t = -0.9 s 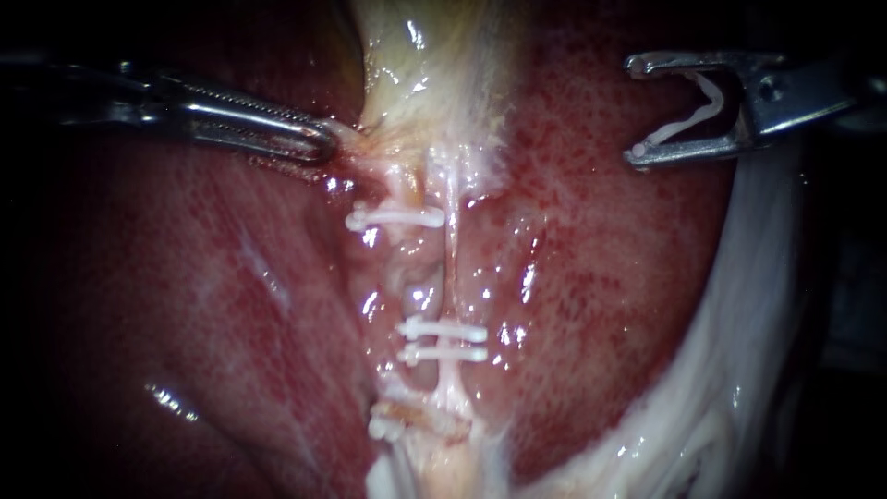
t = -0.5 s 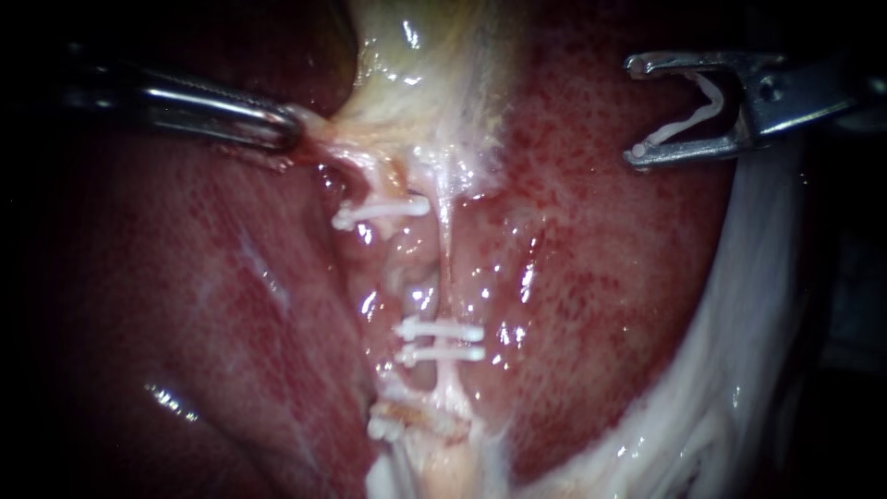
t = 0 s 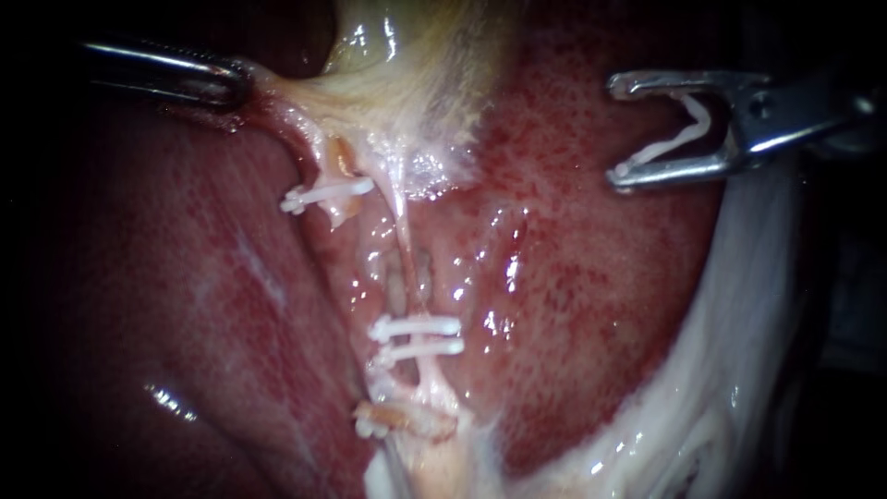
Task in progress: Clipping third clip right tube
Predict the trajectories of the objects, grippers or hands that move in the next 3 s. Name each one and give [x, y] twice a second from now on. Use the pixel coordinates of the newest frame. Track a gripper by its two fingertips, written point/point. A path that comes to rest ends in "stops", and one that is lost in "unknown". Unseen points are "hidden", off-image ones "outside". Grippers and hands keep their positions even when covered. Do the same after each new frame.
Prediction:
white surgical clip: [668, 130] [568, 233] [506, 245] [444, 257] [416, 261] [407, 261] [399, 261]
right gripper: [608, 85]/[610, 180] [509, 195]/[509, 283] [448, 212]/[447, 291] [387, 229]/[385, 300] [358, 237]/[358, 303] [349, 245]/[352, 292] [344, 255]/[345, 276]

